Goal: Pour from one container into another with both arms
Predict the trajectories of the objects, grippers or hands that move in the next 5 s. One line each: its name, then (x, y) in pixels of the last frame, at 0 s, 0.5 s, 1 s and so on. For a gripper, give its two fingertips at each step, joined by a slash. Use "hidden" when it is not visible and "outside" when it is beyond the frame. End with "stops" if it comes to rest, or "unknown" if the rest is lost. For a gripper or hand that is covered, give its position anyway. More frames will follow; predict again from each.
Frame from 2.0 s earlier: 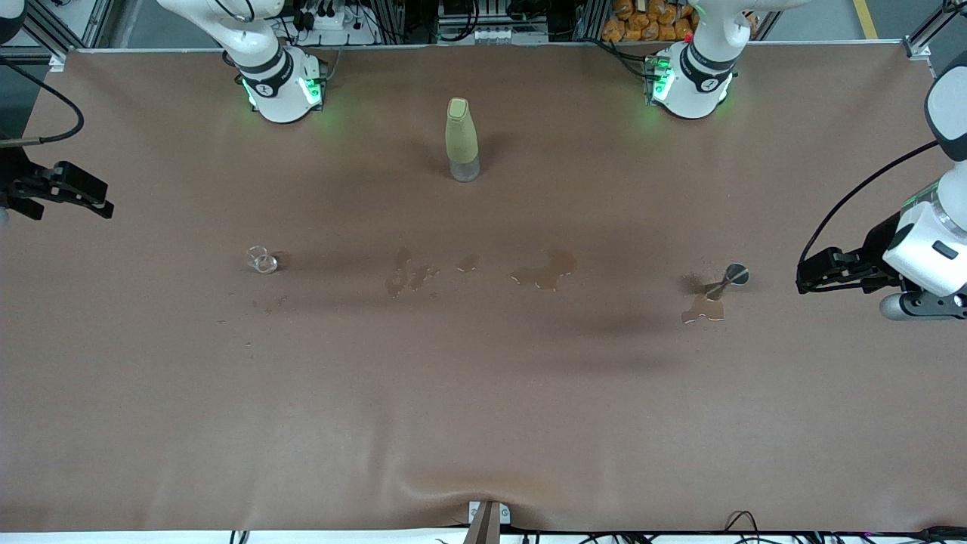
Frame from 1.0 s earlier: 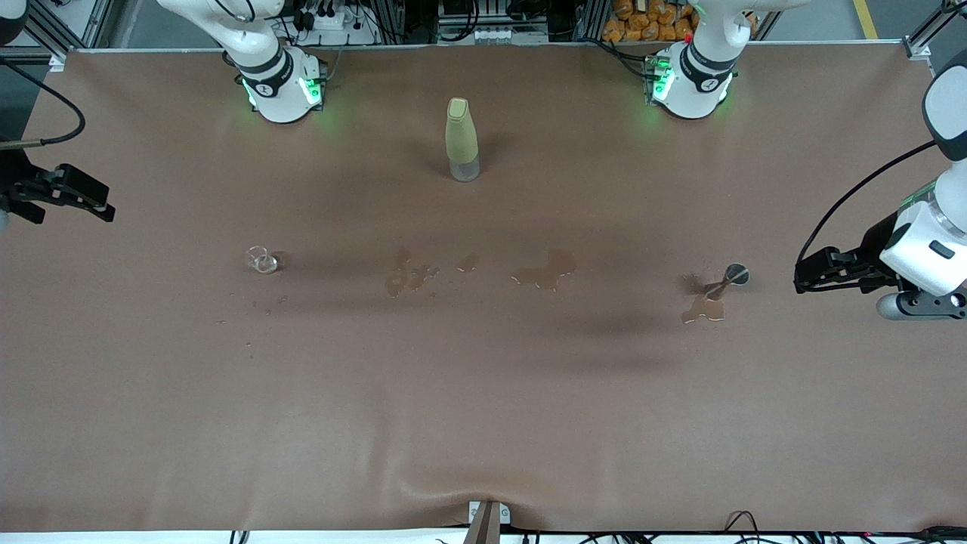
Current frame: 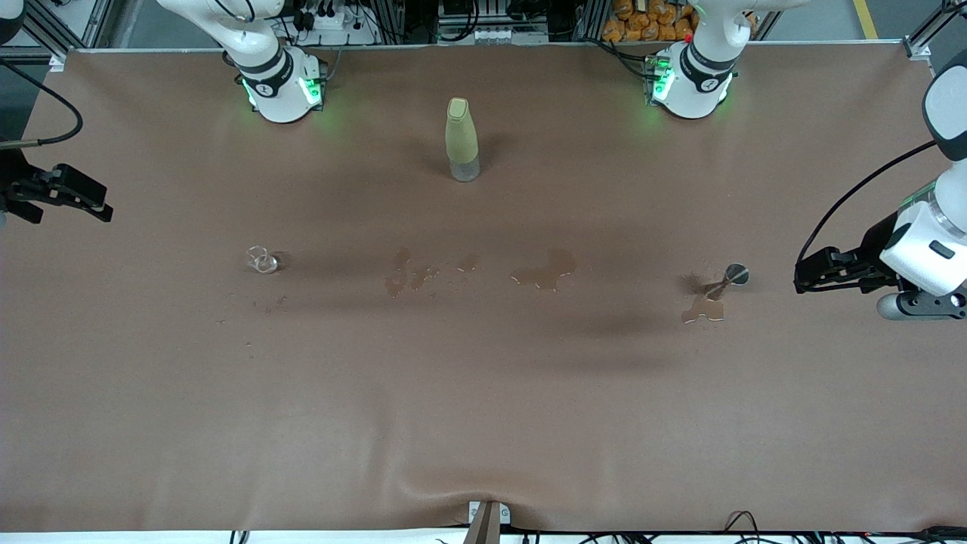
robot's left gripper: (800, 288)/(858, 287) (800, 288)/(858, 287) (800, 288)/(858, 287) (800, 288)/(858, 287) (800, 288)/(858, 287) (799, 287)/(858, 292) (819, 287)/(868, 309) (807, 286)/(835, 323) (785, 284)/(797, 330) (764, 273)/(765, 316) (754, 271)/(752, 311)
robot's right gripper: (43, 217)/(106, 215) (43, 217)/(107, 215) (43, 217)/(107, 215) (32, 220)/(97, 212) outside/(34, 191) outside outside (31, 253)/(44, 205) (109, 266)/(118, 225) (173, 271)/(180, 235) (209, 274)/(217, 239)

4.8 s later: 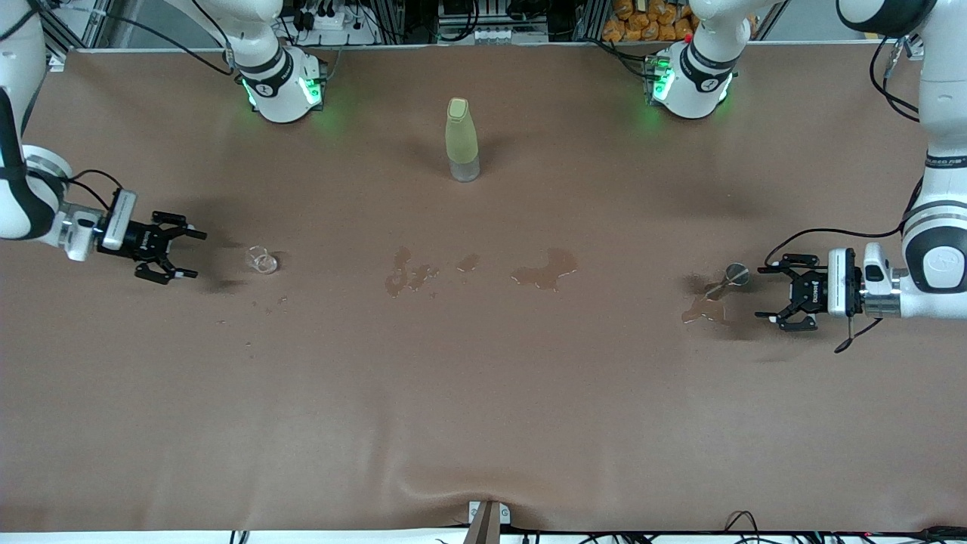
small metal jigger: (727, 283) (727, 283) (727, 283) (727, 283) (727, 283) (720, 283) (684, 287) (647, 292) (611, 296) (574, 300) (539, 304)
robot's left gripper: (758, 272)/(756, 313) (741, 271)/(740, 310) (733, 272)/(732, 309) (724, 269)/(723, 305) (718, 274)/(717, 299) (716, 277)/(715, 297) (713, 283)/(712, 292) (692, 297)/(692, 306) (643, 298)/(642, 308) (565, 303)/(564, 313) (528, 302)/(527, 312)
robot's right gripper: (198, 274)/(206, 238) (221, 273)/(230, 238) (236, 272)/(244, 236) (243, 274)/(252, 239) (248, 276)/(257, 242) (255, 282)/(265, 247) stops

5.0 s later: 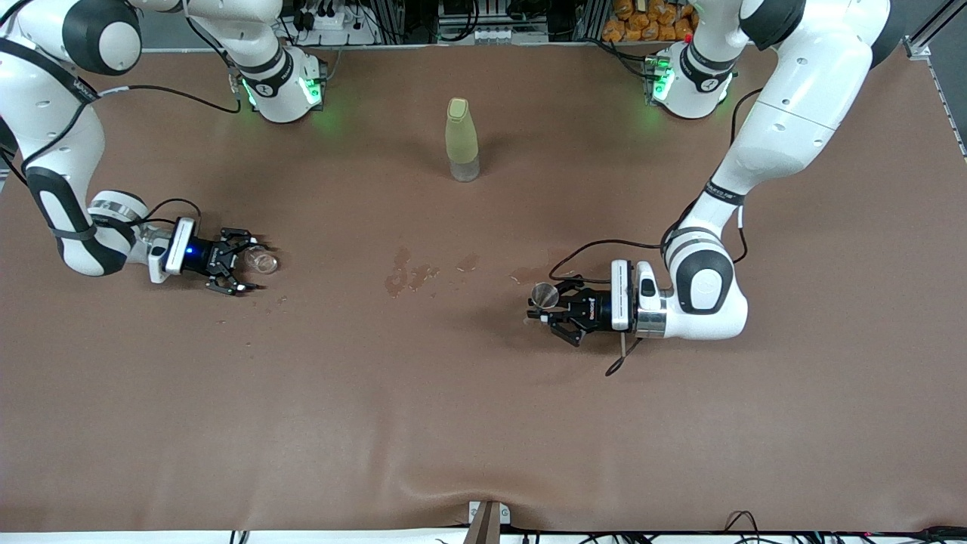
small metal jigger: (539, 304) (541, 307) (542, 308) (551, 313) (612, 312) (653, 305) (683, 297) (713, 288) stops
robot's left gripper: (528, 302)/(528, 312) (531, 305)/(530, 315) (532, 306)/(532, 316) (538, 309)/(537, 319) (599, 310)/(599, 320) (689, 294)/(689, 303) (711, 285)/(711, 294) (707, 284)/(707, 293) (709, 275)/(710, 302) (744, 272)/(745, 312) (830, 265)/(841, 305)

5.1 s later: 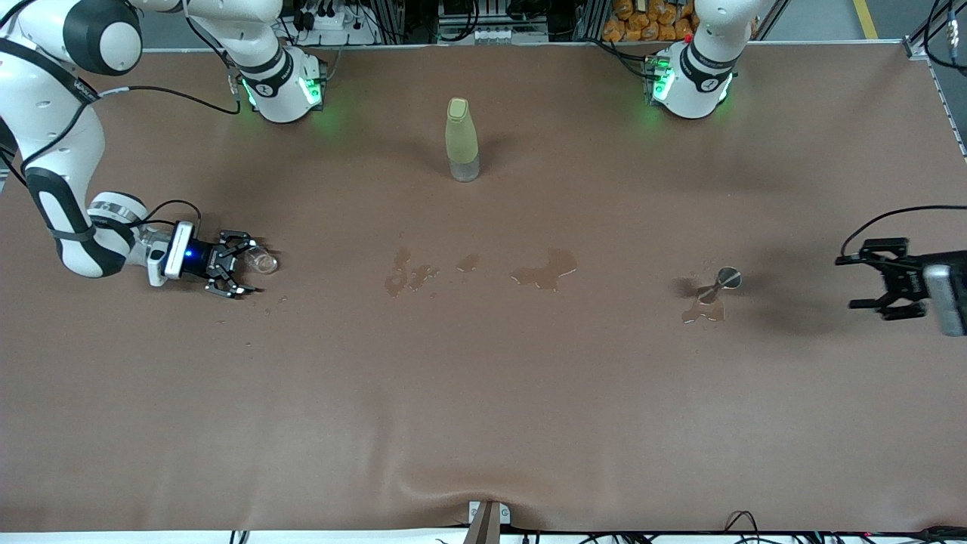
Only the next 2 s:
robot's left gripper: (837, 264)/(850, 303) (852, 255)/(886, 285) (840, 253)/(895, 271) (850, 282)/(907, 279) (830, 306)/(883, 299)

